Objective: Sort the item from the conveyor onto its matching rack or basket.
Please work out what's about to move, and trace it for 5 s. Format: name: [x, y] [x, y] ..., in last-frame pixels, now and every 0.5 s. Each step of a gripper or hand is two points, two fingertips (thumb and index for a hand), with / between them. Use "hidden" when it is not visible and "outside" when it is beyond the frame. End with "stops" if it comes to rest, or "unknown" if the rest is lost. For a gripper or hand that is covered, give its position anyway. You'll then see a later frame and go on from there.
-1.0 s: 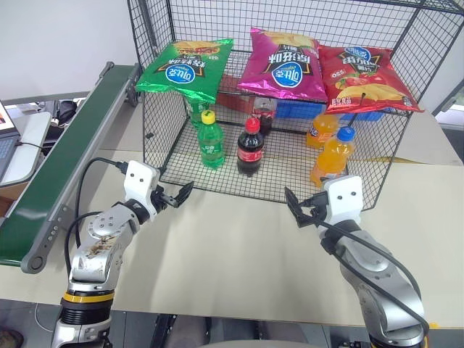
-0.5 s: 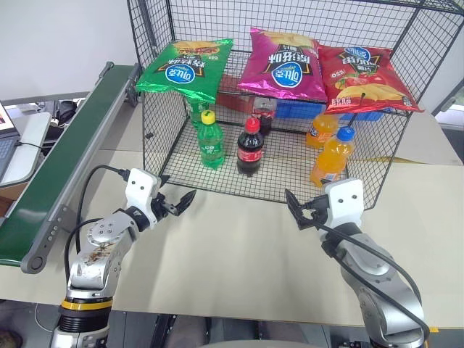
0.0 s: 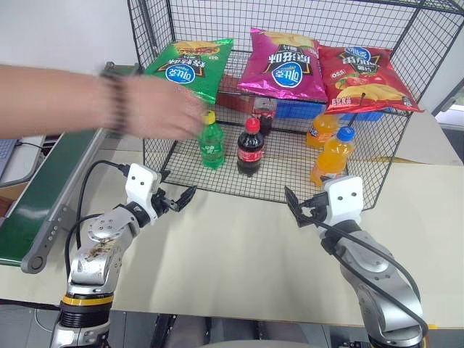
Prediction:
cola bottle with red cap: [250, 147] [192, 109] [118, 62] [96, 65] [82, 82] [65, 100] [40, 130] [21, 163] [87, 177] [196, 183] [256, 156]
left gripper: [170, 171]/[196, 186] [168, 172]/[195, 186] [166, 173]/[192, 188] [124, 168]/[152, 177] [55, 158]/[85, 159] [0, 152]/[33, 146] [4, 151]/[41, 145] [6, 152]/[38, 147] [82, 165]/[111, 173] [193, 172]/[217, 190] [249, 146]/[272, 162]
right gripper: [285, 186]/[321, 177] [283, 187]/[319, 178] [281, 189]/[317, 179] [258, 181]/[287, 161] [221, 167]/[240, 131] [190, 157]/[199, 108] [191, 150]/[201, 104] [191, 147]/[204, 102] [218, 169]/[235, 132] [251, 185]/[277, 160] [270, 173]/[304, 157]
human hand with bead bracelet: [194, 106]/[208, 107] [188, 89]/[207, 90] [110, 44]/[127, 48] outside outside outside outside outside outside outside outside

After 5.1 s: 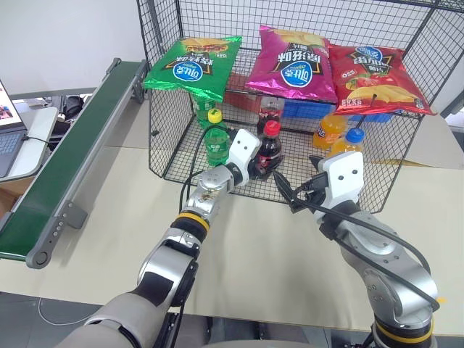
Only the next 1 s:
cola bottle with red cap: [268, 151] [265, 149] [259, 152]
left gripper: [260, 141]/[283, 156] [257, 141]/[281, 156] [248, 142]/[266, 170]

